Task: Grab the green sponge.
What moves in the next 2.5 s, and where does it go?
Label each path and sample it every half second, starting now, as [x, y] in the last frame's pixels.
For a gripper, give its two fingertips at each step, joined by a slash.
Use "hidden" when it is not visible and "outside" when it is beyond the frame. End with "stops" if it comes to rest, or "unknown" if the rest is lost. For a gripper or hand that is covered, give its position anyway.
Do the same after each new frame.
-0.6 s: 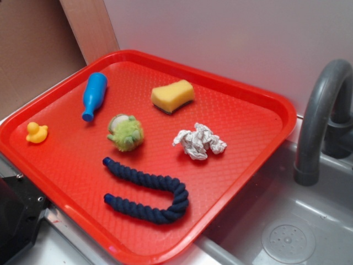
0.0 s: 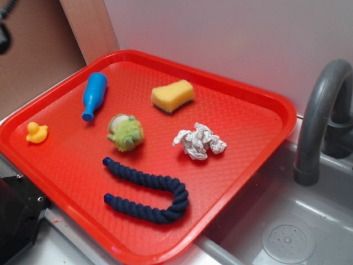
yellow sponge with green scouring pad: [173, 97] [173, 97] [173, 97] [169, 98] [164, 101] [159, 104]
black robot gripper: outside outside [141, 67]/[182, 88] [144, 75]/[181, 94] [148, 88]/[180, 105] [151, 101]/[179, 116]

